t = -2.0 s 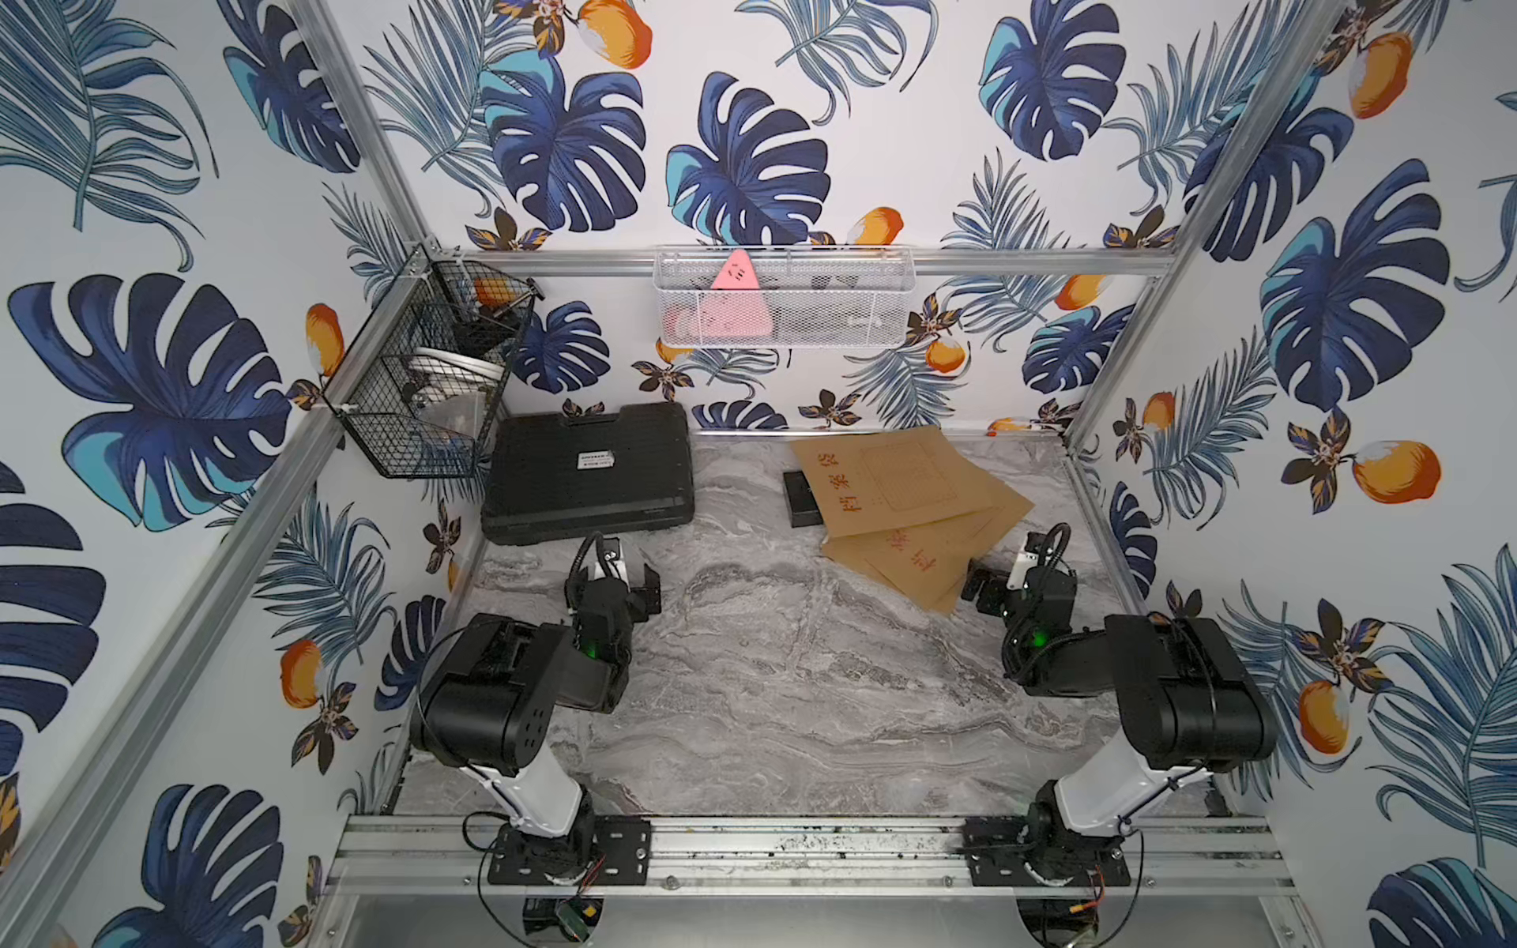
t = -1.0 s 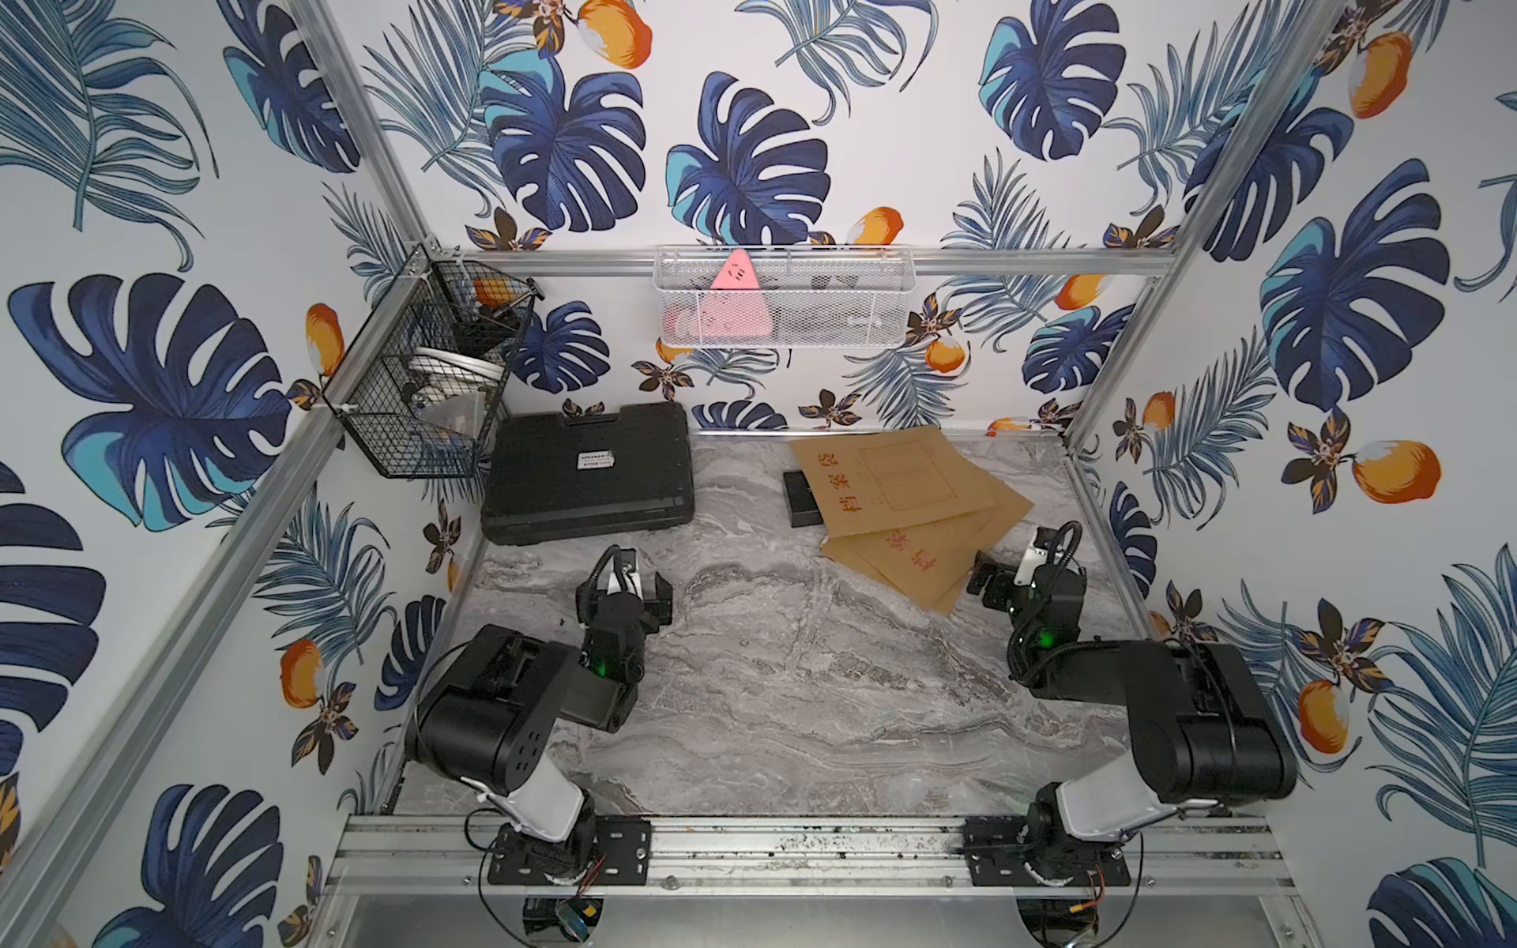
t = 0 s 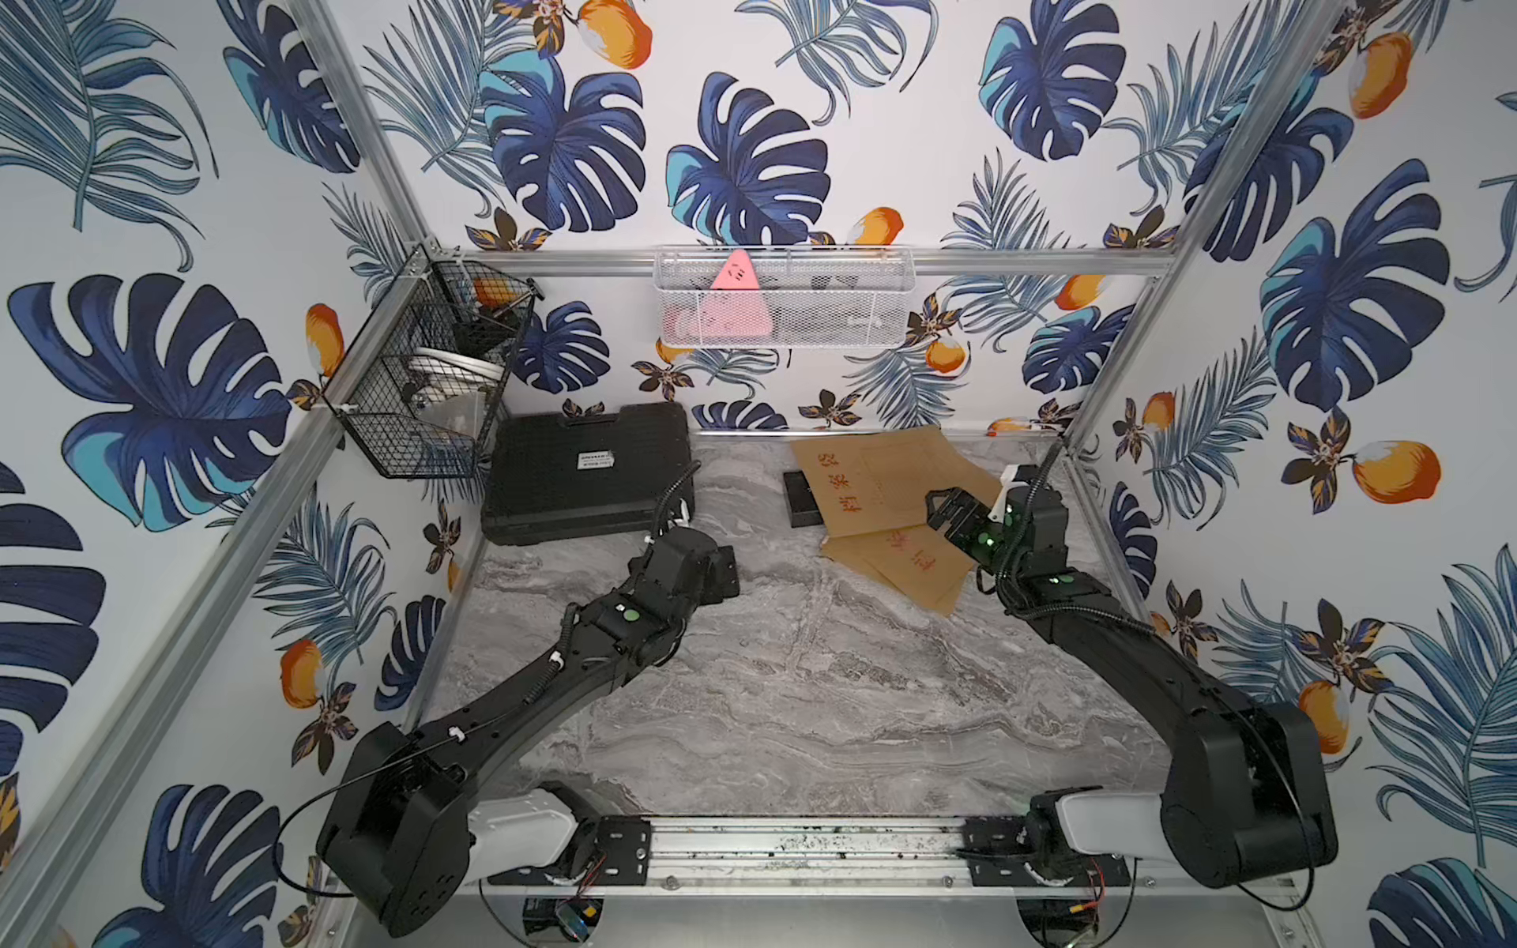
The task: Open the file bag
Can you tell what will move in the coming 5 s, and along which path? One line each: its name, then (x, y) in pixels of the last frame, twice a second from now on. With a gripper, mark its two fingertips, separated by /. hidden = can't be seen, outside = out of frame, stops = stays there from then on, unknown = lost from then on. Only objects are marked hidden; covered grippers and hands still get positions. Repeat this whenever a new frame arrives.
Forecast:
brown paper file bag: (891, 479) (891, 479) (891, 479) (891, 479) (891, 479) (885, 489) (873, 517) (859, 534) (845, 533) (801, 515) (765, 504)
robot's left gripper: (666, 561)/(727, 555) (713, 580)/(768, 578) (721, 579)/(774, 576) (716, 582)/(770, 579) (715, 582)/(768, 578) (714, 575)/(762, 561) (750, 568)/(788, 547) (787, 572)/(809, 552) (801, 543)/(801, 542) (778, 508)/(780, 508) (728, 485)/(730, 484)
robot's right gripper: (930, 495)/(970, 525) (947, 499)/(964, 539) (950, 493)/(956, 525) (947, 490)/(951, 520) (945, 508)/(946, 515) (945, 504)/(945, 506) (947, 534)/(947, 536) (939, 551)/(939, 553) (942, 539)/(945, 559) (977, 493)/(1000, 539) (842, 520)/(893, 515)

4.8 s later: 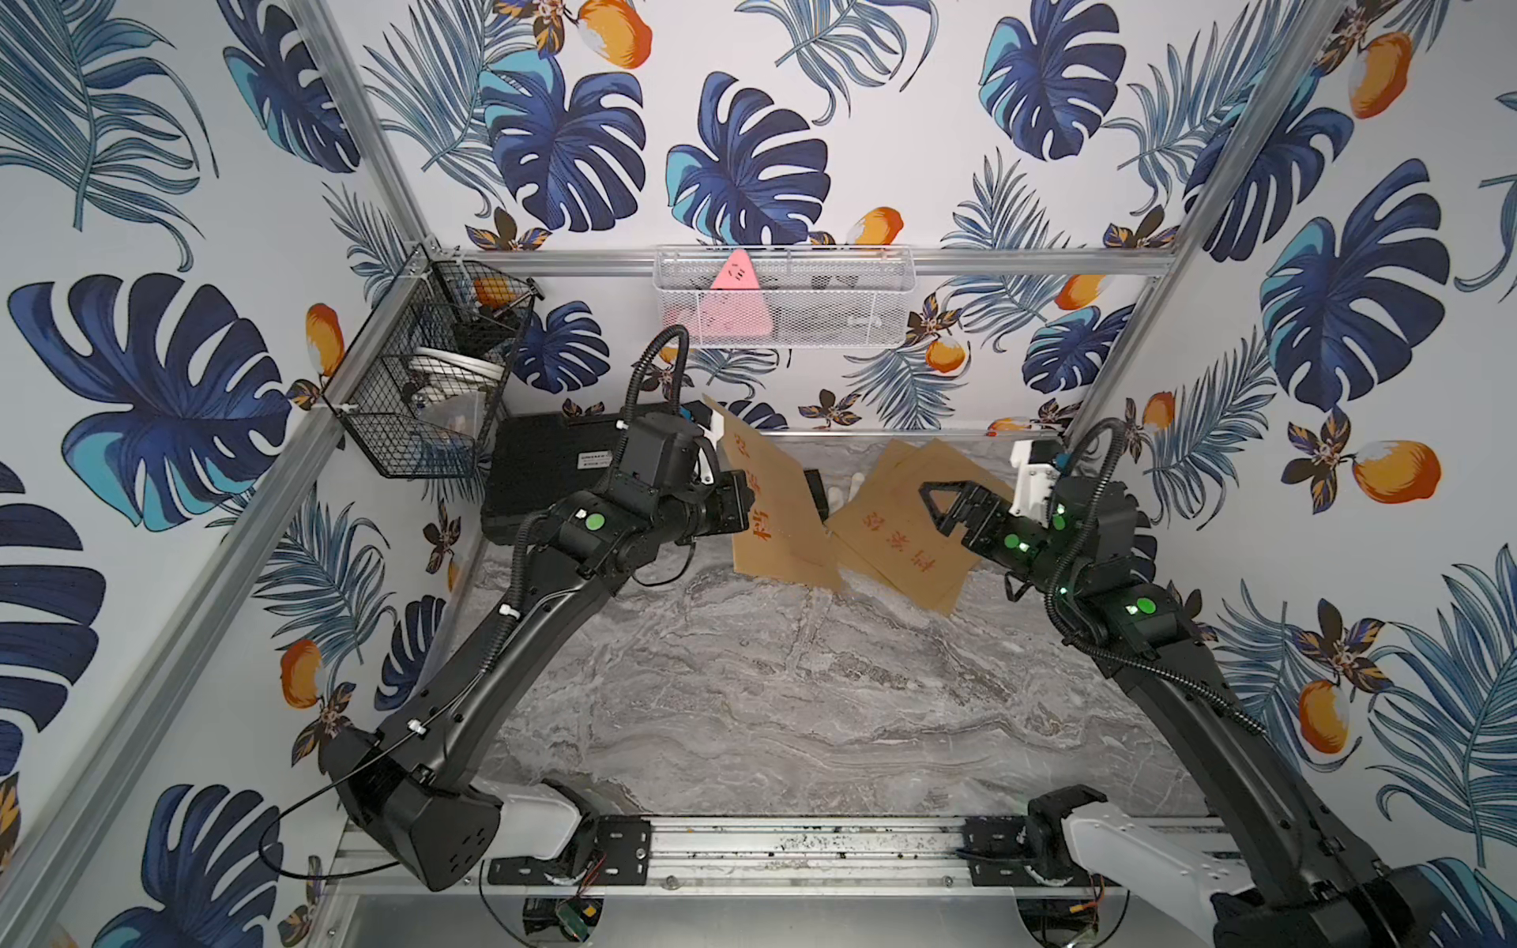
brown paper file bag: (775, 505) (749, 503) (727, 503) (722, 506) (715, 511) (781, 489) (852, 466) (866, 468) (851, 482) (826, 495) (806, 506)
robot's left gripper: (750, 496)/(752, 495) (708, 476)/(711, 476) (693, 474)/(695, 473) (695, 484)/(697, 482) (694, 488)/(696, 487) (637, 469)/(711, 457) (662, 488)/(724, 486) (675, 481)/(725, 479) (683, 472)/(724, 480) (710, 468)/(729, 492) (730, 470)/(733, 485)
robot's right gripper: (922, 488)/(963, 510) (773, 570)/(827, 527) (754, 585)/(805, 537) (744, 553)/(768, 530) (752, 541)/(754, 539) (830, 486)/(833, 485) (878, 489)/(881, 488) (904, 468)/(907, 468) (893, 483)/(893, 483) (895, 504)/(894, 502) (888, 500)/(887, 499)

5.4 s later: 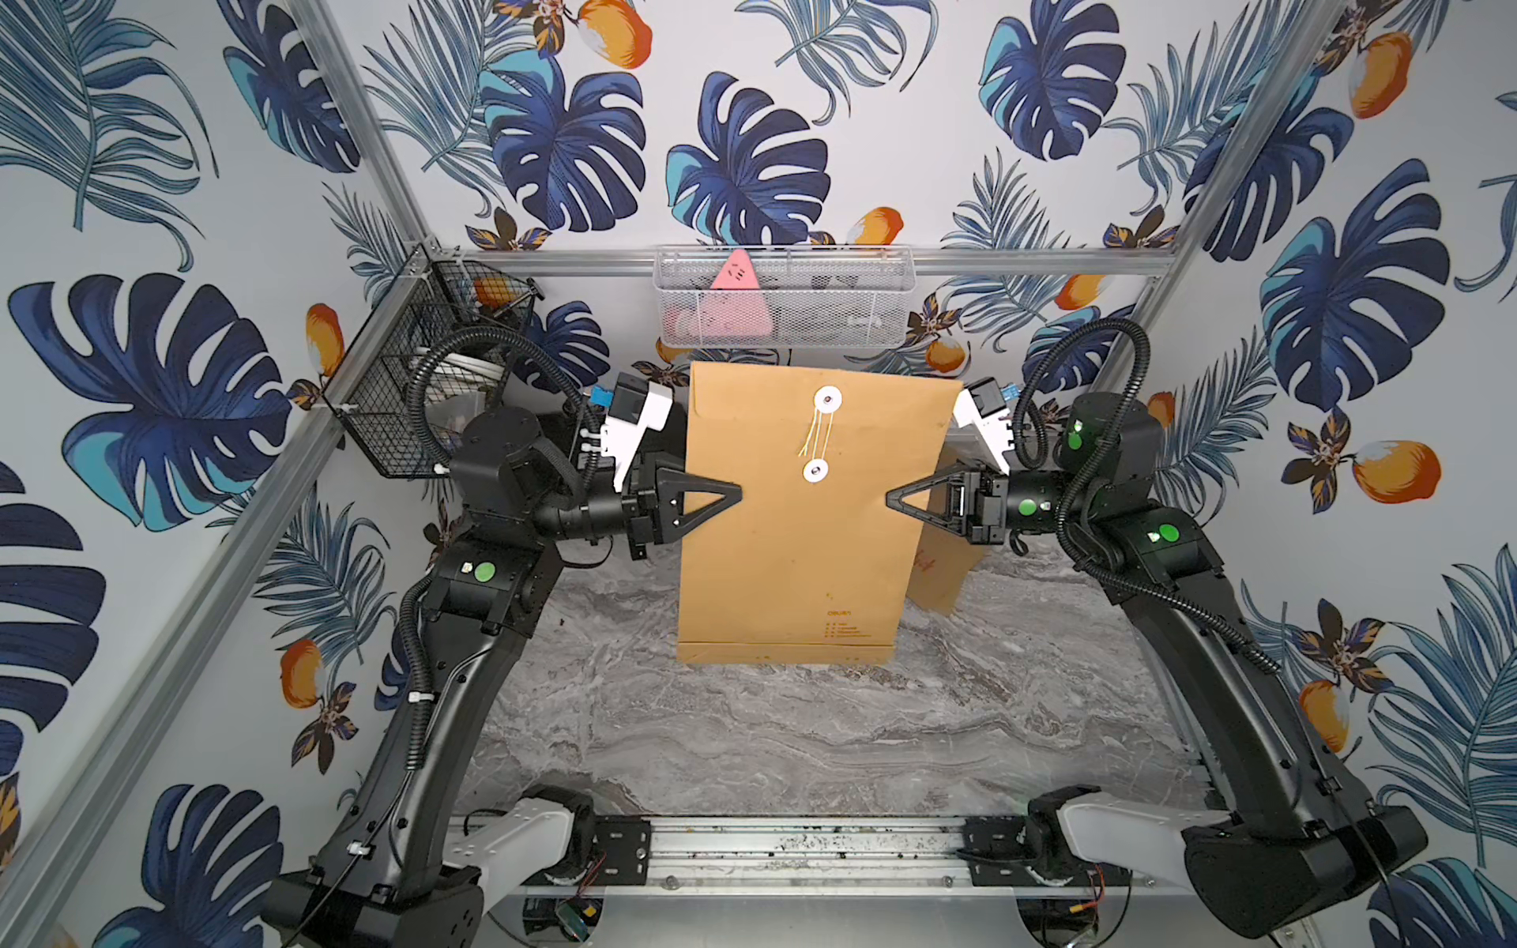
brown paper file bag: (808, 512) (778, 495) (772, 517) (777, 545) (796, 551) (801, 547) (798, 546) (787, 549) (767, 565) (769, 576) (784, 587)
robot's left gripper: (739, 488)/(740, 494) (728, 484)/(729, 486) (742, 503)/(744, 504) (761, 534)/(763, 535) (781, 537)/(783, 539) (787, 537)/(788, 539) (790, 539)/(791, 541) (779, 533)/(782, 535) (768, 542)/(770, 545) (770, 556)/(771, 558) (774, 570)/(776, 572)
robot's right gripper: (888, 498)/(888, 497) (895, 497)/(905, 488) (852, 511)/(878, 513) (837, 492)/(849, 505) (826, 492)/(835, 505) (825, 496)/(832, 505) (834, 495)/(837, 499) (827, 493)/(828, 493) (846, 487)/(847, 487) (866, 479)/(868, 479) (890, 494)/(892, 494)

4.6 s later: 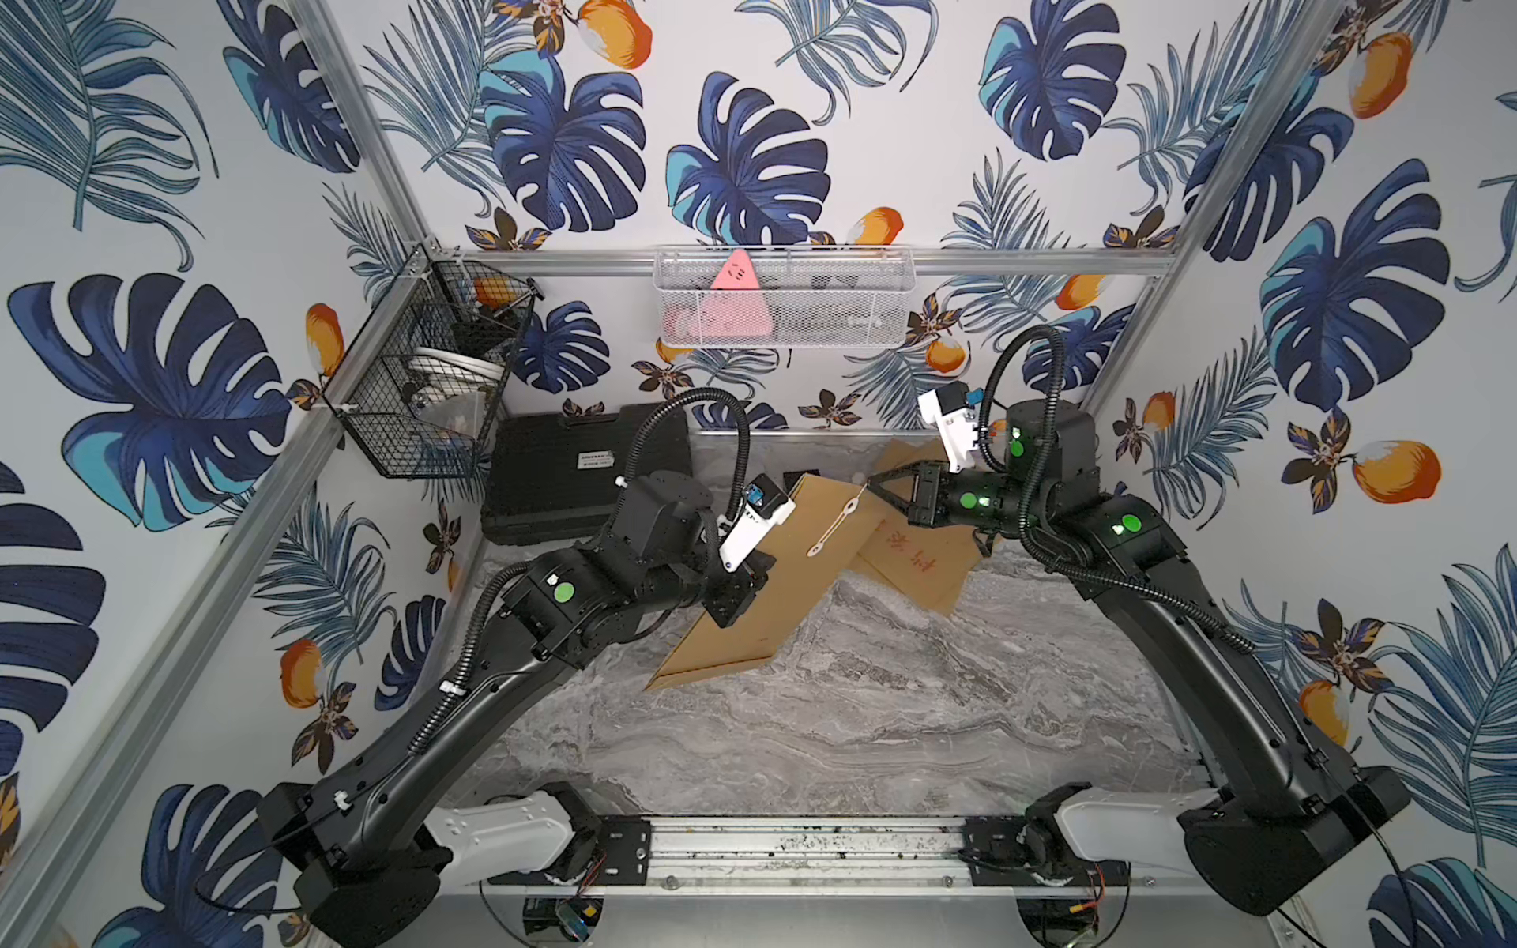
brown paper file bag: (770, 578) (789, 590) (809, 575) (819, 564) (817, 559) (812, 558) (800, 576) (799, 589) (801, 592) (801, 594) (821, 591)
robot's left gripper: (772, 561)/(774, 563) (777, 572)/(779, 574) (788, 558)/(790, 559) (795, 550)/(797, 551) (800, 543)/(802, 544) (797, 538)/(799, 539) (796, 556)/(798, 558) (799, 570)/(801, 572) stops
robot's right gripper: (870, 482)/(872, 482) (890, 498)/(892, 498) (887, 509)/(889, 508) (873, 522)/(874, 521) (844, 542)/(845, 541) (857, 520)/(858, 519) (882, 509)/(884, 508) (893, 510)/(895, 510) (904, 502)/(906, 502) (934, 492)/(937, 492) (923, 501)/(925, 501)

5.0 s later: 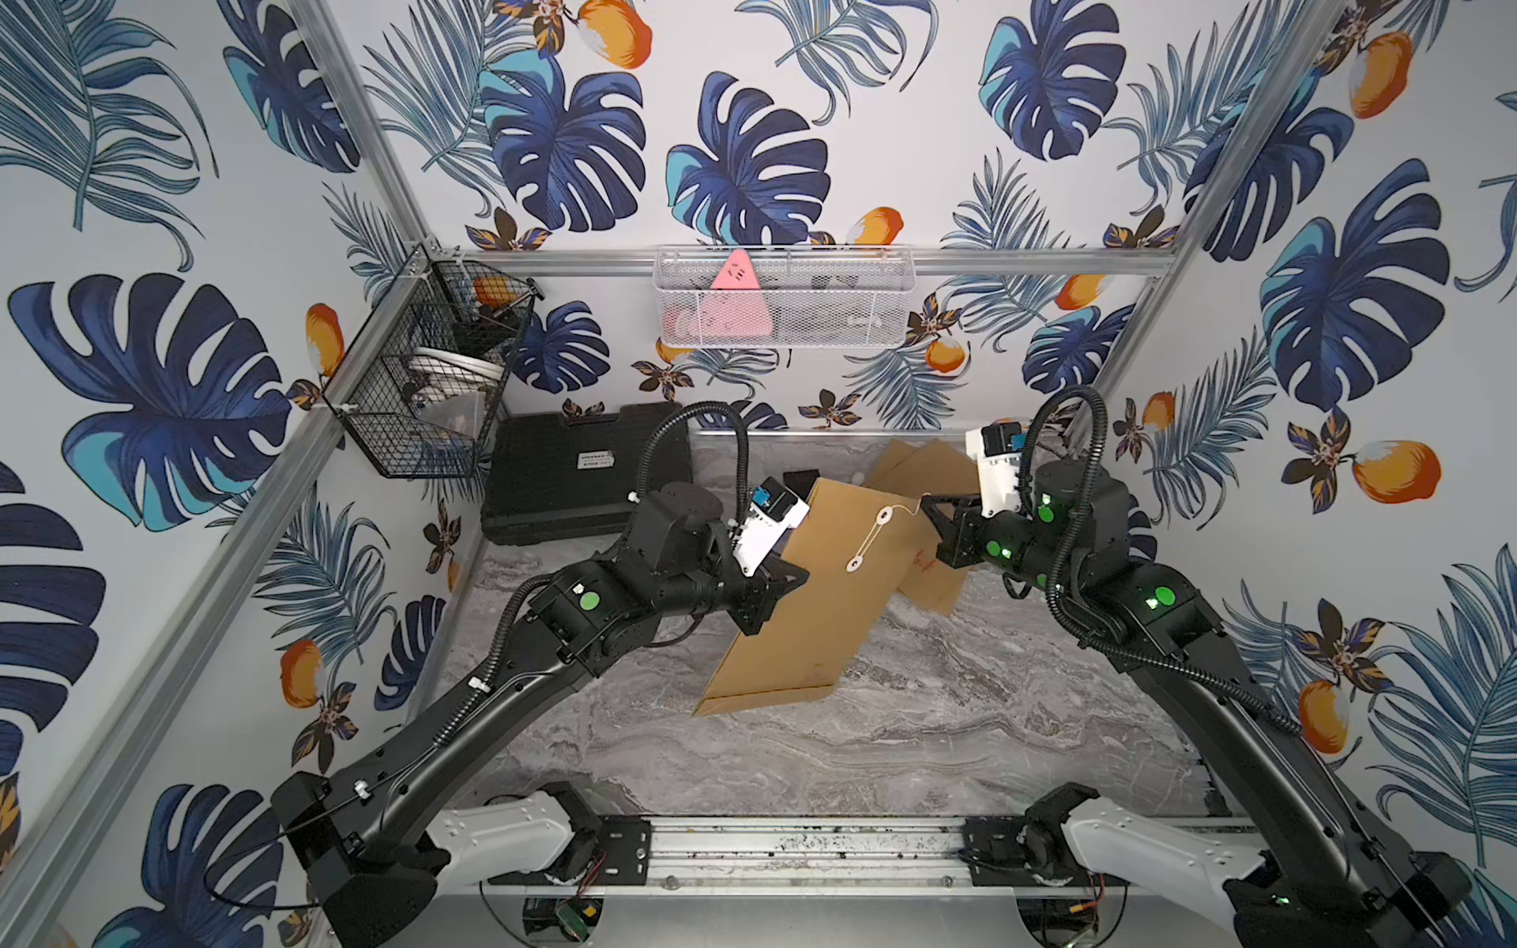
brown paper file bag: (820, 592) (840, 577) (844, 564) (840, 547) (830, 540) (820, 537) (814, 533) (811, 529) (811, 527) (803, 528) (797, 526)
robot's left gripper: (806, 575)/(807, 577) (812, 557)/(813, 559) (811, 545)/(813, 546) (814, 531)/(816, 532) (804, 523)/(806, 524) (795, 520)/(797, 521) (789, 517)/(791, 518) (786, 514)/(788, 515) stops
robot's right gripper: (923, 501)/(925, 501) (919, 505)/(921, 504) (908, 517)/(909, 516) (887, 529)/(888, 528) (857, 557)/(858, 556) (827, 578)/(828, 577) (852, 566)/(854, 565) (853, 594)/(854, 593) (840, 616)/(841, 614) (811, 608)/(812, 607) (798, 609)/(799, 607)

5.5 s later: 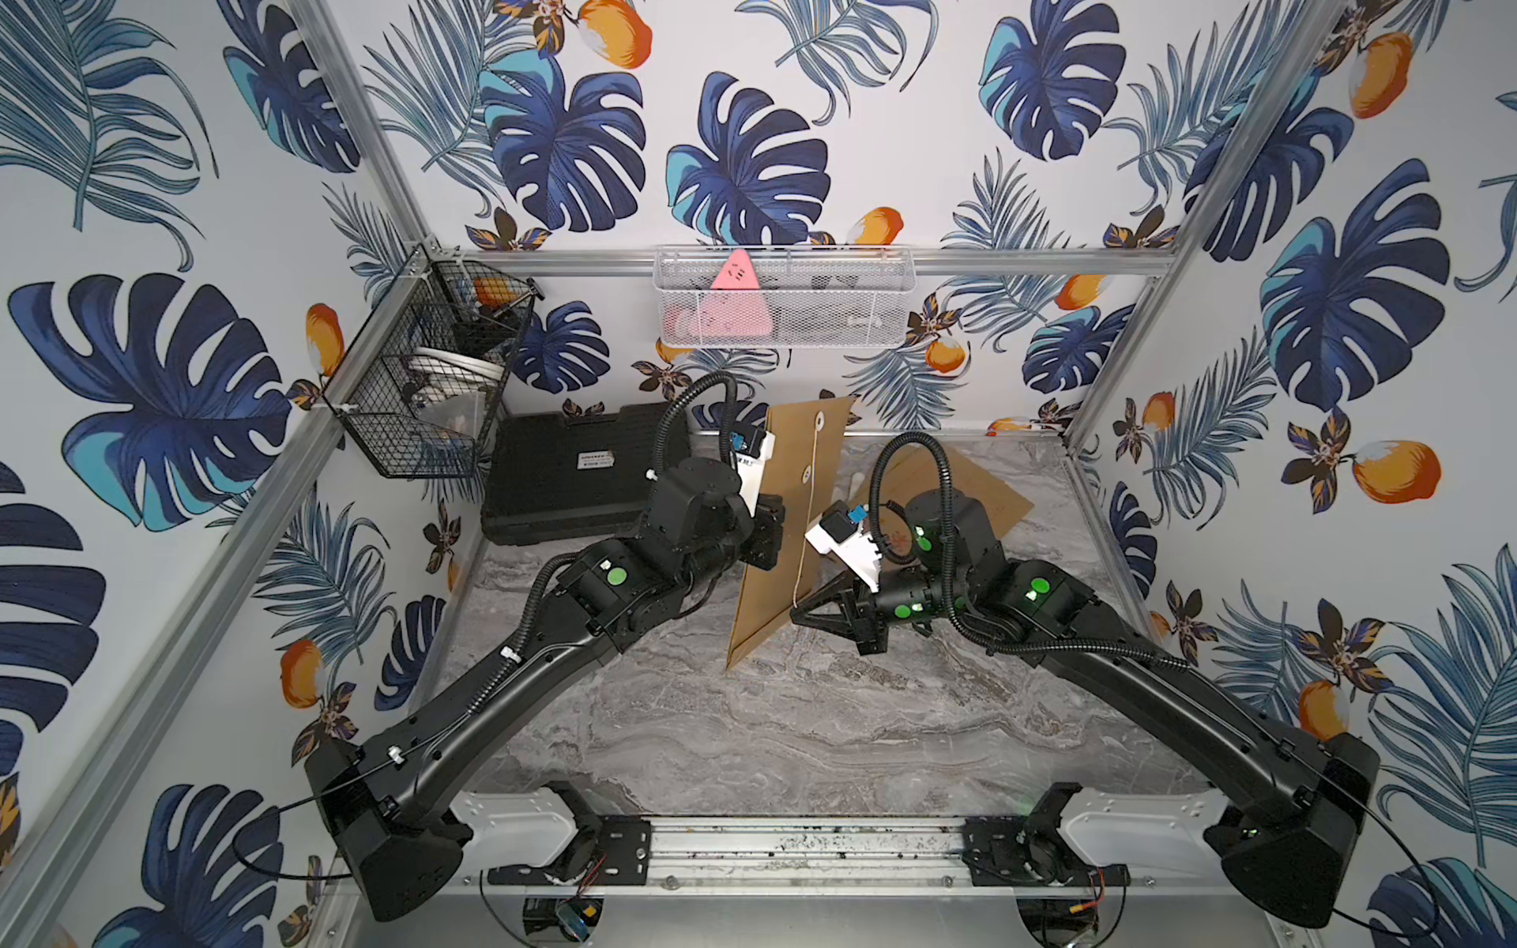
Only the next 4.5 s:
brown paper file bag: (792, 524) (779, 536) (790, 561) (808, 574) (812, 578) (815, 584) (823, 590) (838, 591) (818, 557) (796, 526)
robot's left gripper: (778, 501)/(781, 501) (766, 510)/(769, 511) (784, 539)/(786, 541) (794, 553)/(795, 554) (792, 554)/(793, 555) (789, 562)/(791, 563) (797, 568)/(798, 570) (803, 571)/(804, 573) (787, 554)/(789, 556) (759, 489)/(761, 490)
robot's right gripper: (792, 618)/(793, 616) (847, 550)/(848, 549) (945, 472)/(948, 471) (975, 415)/(978, 414) (967, 354)/(969, 353) (974, 332)/(977, 332) (909, 386)/(911, 386) (859, 419)/(866, 419) (895, 412)/(943, 427) (969, 408)/(1003, 432)

